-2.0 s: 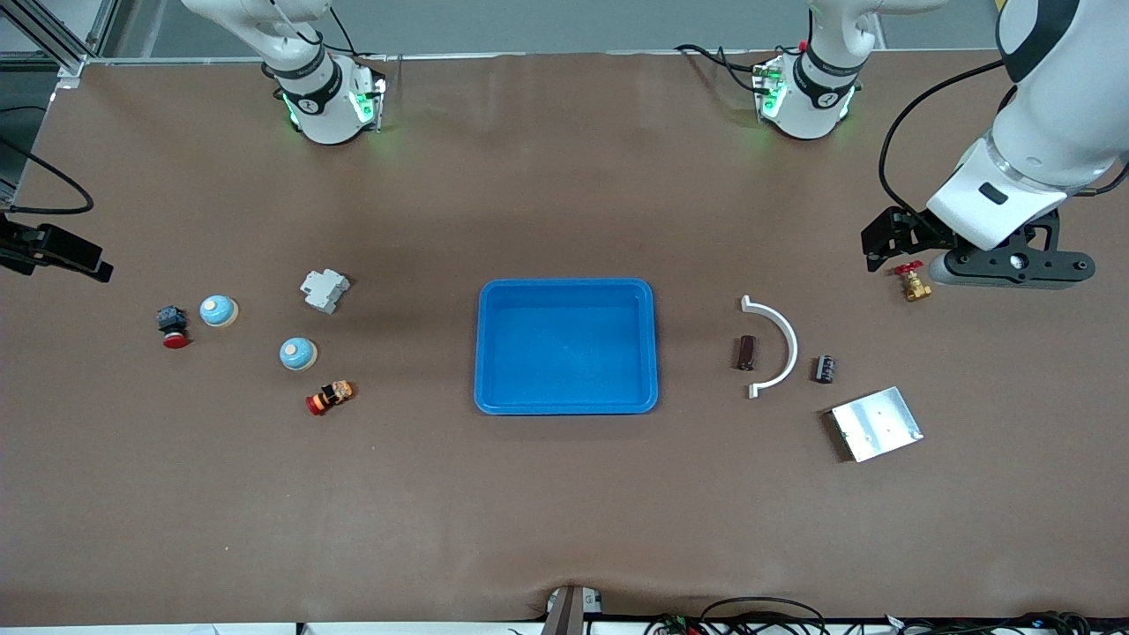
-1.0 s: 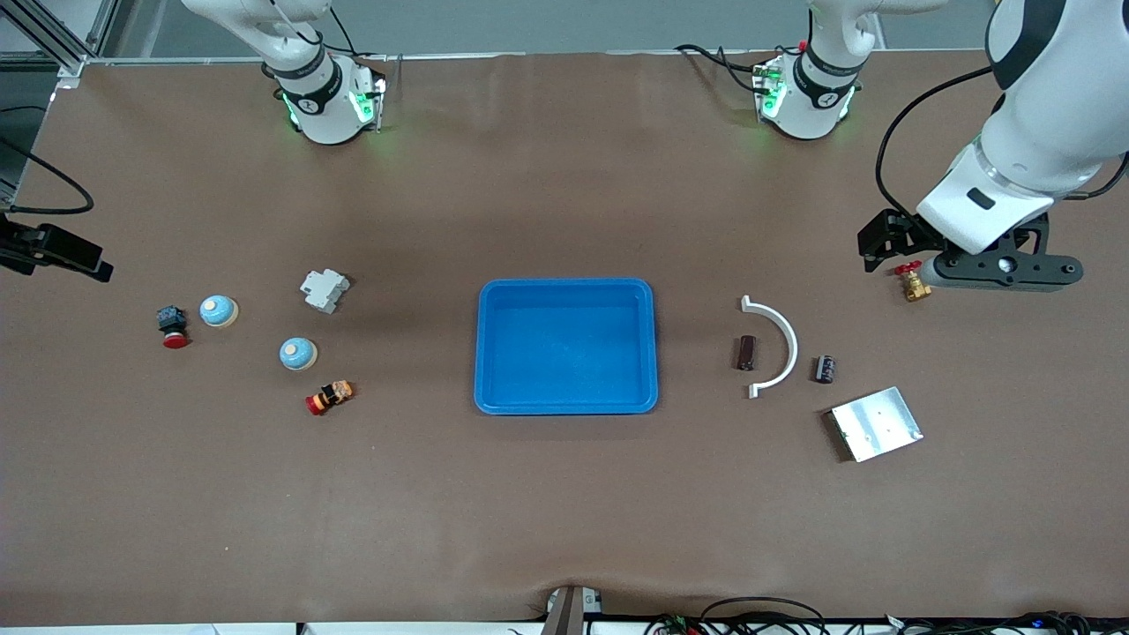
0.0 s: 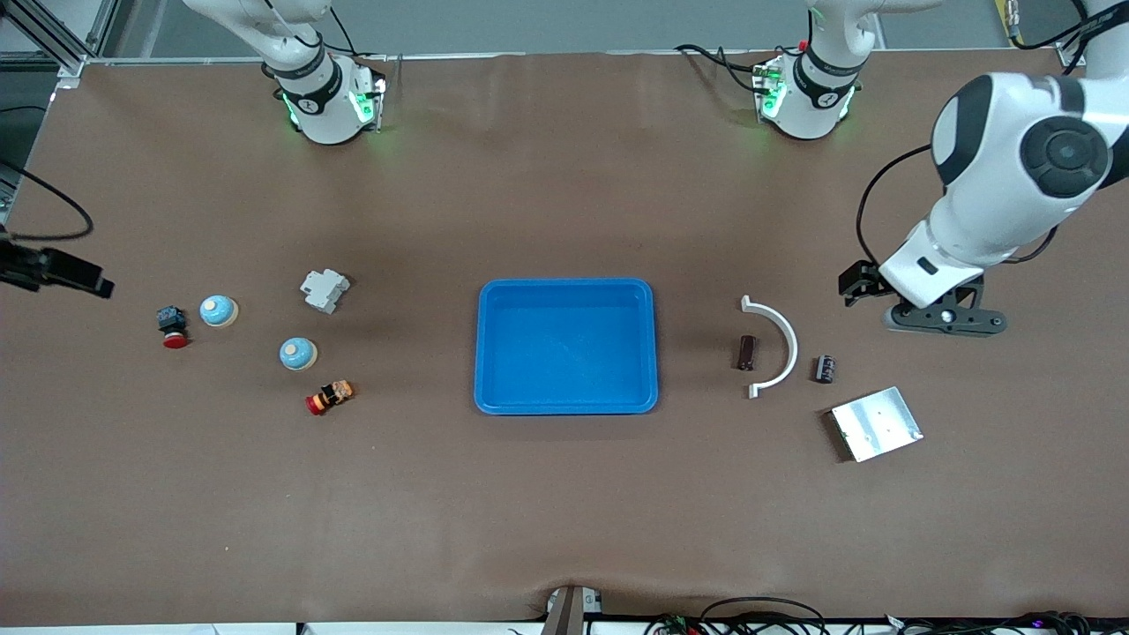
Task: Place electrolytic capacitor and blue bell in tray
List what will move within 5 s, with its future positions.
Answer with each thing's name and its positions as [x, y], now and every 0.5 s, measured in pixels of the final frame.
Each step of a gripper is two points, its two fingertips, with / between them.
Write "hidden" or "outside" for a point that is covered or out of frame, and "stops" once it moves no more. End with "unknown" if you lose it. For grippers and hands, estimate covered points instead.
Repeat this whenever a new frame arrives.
black electrolytic capacitor: [824, 369] [824, 369] [824, 369] [824, 369] [824, 369] [824, 369] [824, 369] [829, 370] [849, 373] [826, 366] [744, 350]
robot's left gripper: [848, 303]/[910, 308] [818, 318]/[871, 323] [811, 345]/[860, 350] [815, 359]/[863, 364] [812, 363]/[859, 369] [809, 367]/[856, 373] [809, 370]/[851, 374] [820, 375]/[837, 377] [855, 381]/[873, 379] [824, 378]/[837, 367] [744, 362]/[751, 346]
robot's right gripper: [45, 286]/[111, 292] [151, 347]/[205, 351] [221, 359]/[270, 360] [266, 359]/[311, 357] [267, 358]/[312, 358] [268, 359]/[312, 359] [271, 358]/[315, 359] [272, 358]/[316, 358] [273, 357]/[317, 358] [281, 356]/[312, 356] [292, 355]/[324, 356]

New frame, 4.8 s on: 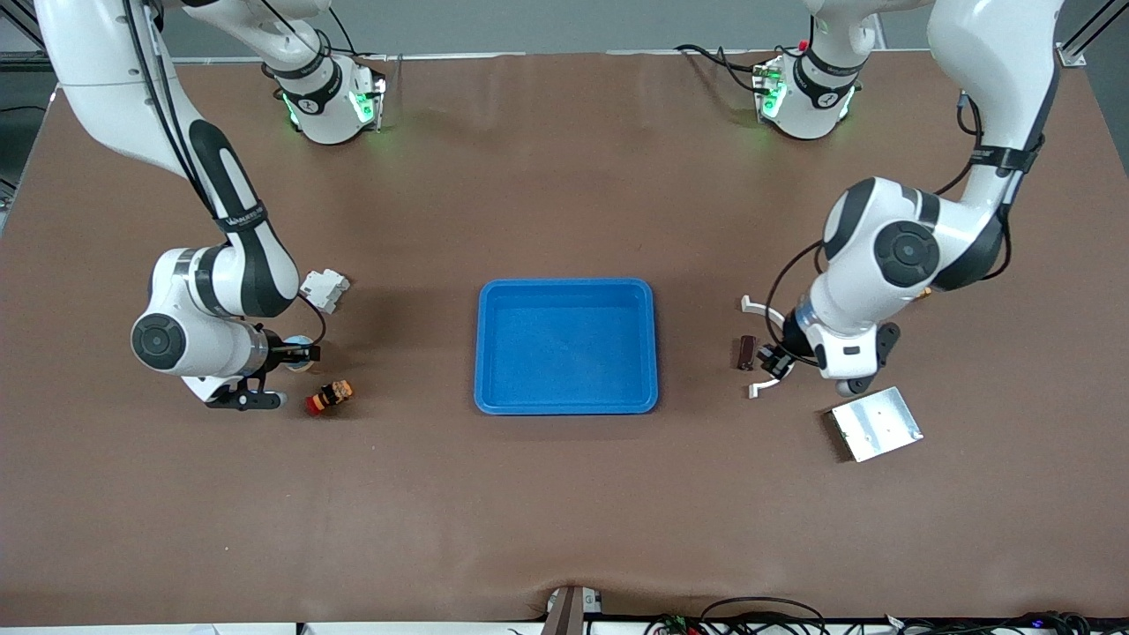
blue bell: [298, 353] [354, 353] [433, 342] [493, 325] [508, 325] [514, 324] stops
black electrolytic capacitor: [773, 360] [698, 335] [659, 346] [640, 358] [626, 365] [618, 367] stops
robot's left gripper: [770, 369]/[779, 355] [691, 343]/[695, 326] [656, 352]/[656, 335] [636, 362]/[636, 345] [621, 368]/[621, 351] [617, 371]/[617, 354] [611, 374]/[611, 357] [609, 373]/[609, 357] [610, 392]/[612, 348] [623, 390]/[632, 345] [630, 382]/[657, 342]
robot's right gripper: [283, 355]/[314, 355] [339, 353]/[372, 357] [418, 342]/[449, 349] [479, 318]/[510, 328] [493, 322]/[522, 333] [499, 317]/[529, 328] [484, 318]/[526, 334] [383, 342]/[427, 361] [235, 345]/[281, 362] [179, 328]/[223, 345] [188, 310]/[228, 320]

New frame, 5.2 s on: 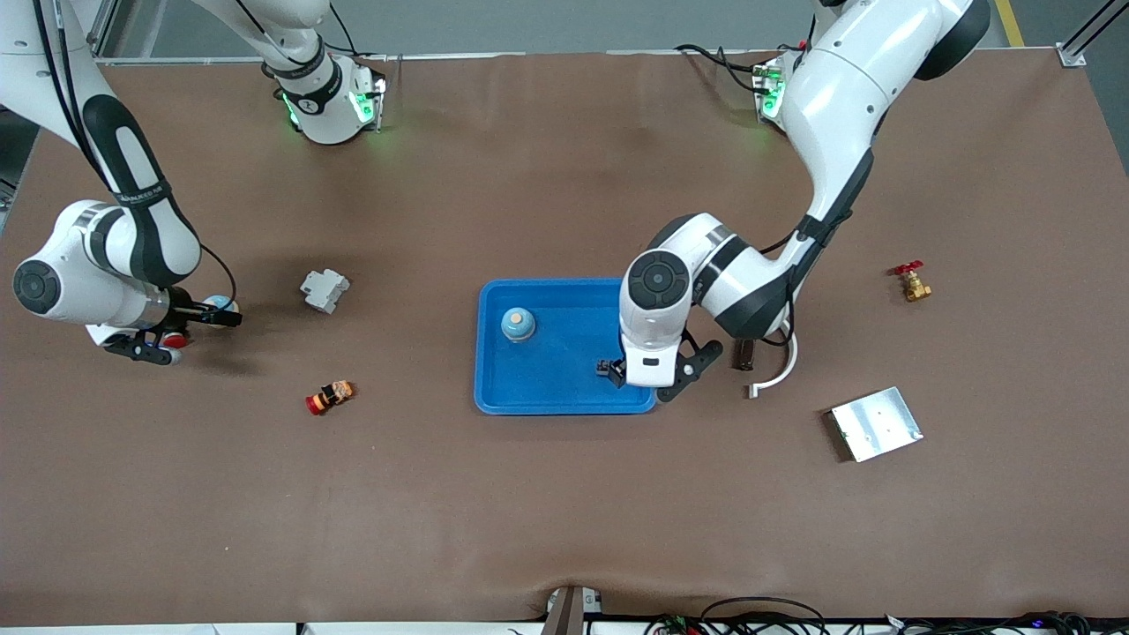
blue bell: [217, 310] [217, 310] [217, 310] [217, 310] [217, 310] [217, 314] [217, 330] [296, 357] [399, 369] [481, 371] [504, 372]
dark brown electrolytic capacitor: [746, 353] [746, 353] hidden hidden hidden hidden hidden hidden [712, 357] [691, 363] [664, 352]
robot's left gripper: [627, 377]/[662, 344] [639, 372]/[688, 363] [671, 376]/[721, 374] [706, 362]/[755, 366] [722, 355]/[768, 362] [722, 351]/[768, 357] [733, 353]/[753, 355] [734, 354]/[749, 354] [708, 366]/[721, 360] [685, 374]/[692, 362] [658, 361]/[661, 347]
robot's right gripper: [197, 310]/[237, 319] [192, 311]/[234, 318] [185, 311]/[228, 317] [188, 308]/[231, 313] [194, 307]/[236, 312] [204, 308]/[234, 312] [197, 325]/[227, 326] [278, 357]/[310, 356] [393, 363]/[427, 370] [467, 360]/[497, 373] [493, 363]/[521, 377]

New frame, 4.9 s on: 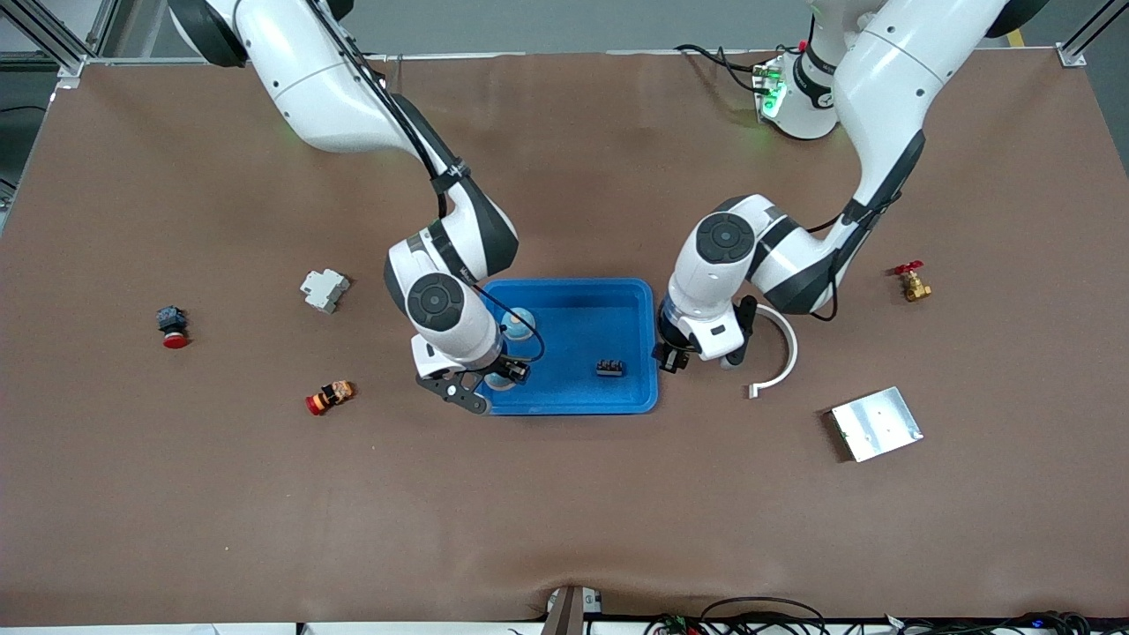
blue bell: [501, 374] [512, 368] [521, 365] stops
dark brown electrolytic capacitor: [670, 356] [645, 338] [630, 327] [621, 328] stops
robot's left gripper: [664, 365]/[668, 351] [642, 345]/[643, 331] [629, 332]/[628, 318] [617, 337]/[616, 323] [617, 338]/[616, 324] [618, 337]/[616, 324] [617, 340]/[615, 320] [608, 354]/[614, 311] [616, 355]/[646, 318] [666, 374]/[711, 349] [730, 395]/[784, 382]
robot's right gripper: [489, 364]/[518, 377] [499, 359]/[527, 373] [490, 356]/[530, 377] [383, 373]/[430, 387] [219, 359]/[274, 364] [103, 299]/[168, 304] [66, 269]/[134, 275] [61, 270]/[131, 274] [48, 272]/[123, 272] [56, 273]/[129, 272] [59, 269]/[131, 268]

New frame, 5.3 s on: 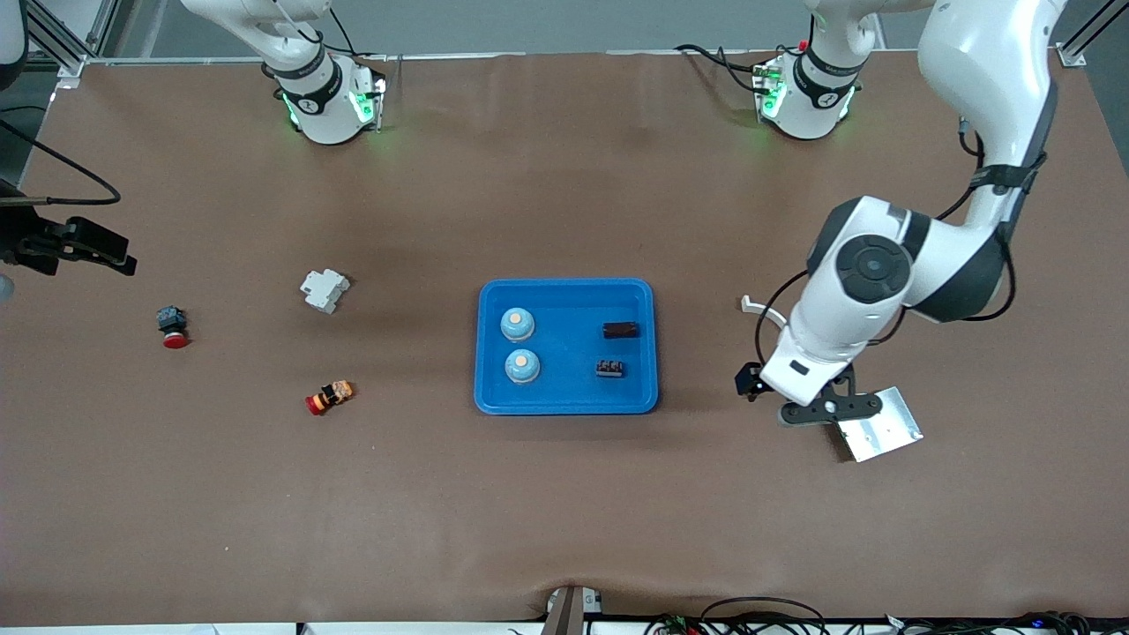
robot's left gripper: [752, 396]/[808, 390] [820, 391]/[880, 393] [824, 386]/[884, 388] [839, 370]/[901, 369] [857, 341]/[921, 342] [880, 302]/[949, 305] [871, 289]/[940, 293] [872, 288]/[941, 294] [857, 285]/[926, 292] [839, 281]/[908, 289] [855, 266]/[927, 273]

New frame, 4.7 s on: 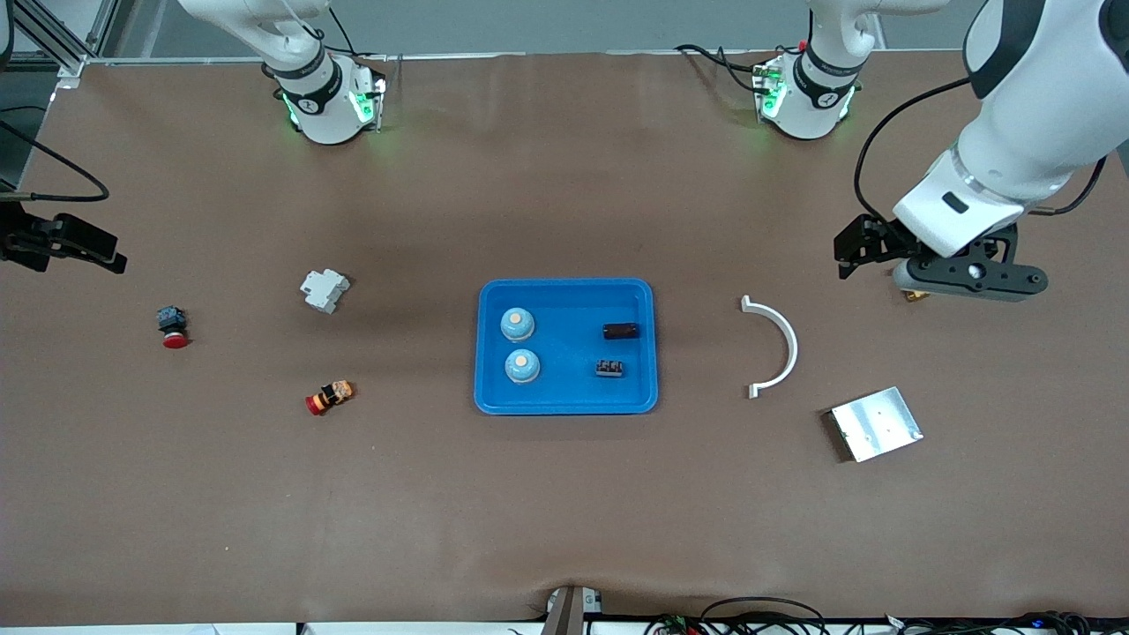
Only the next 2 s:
robot's left gripper: [844, 274]/[915, 282] [860, 267]/[931, 271] stops

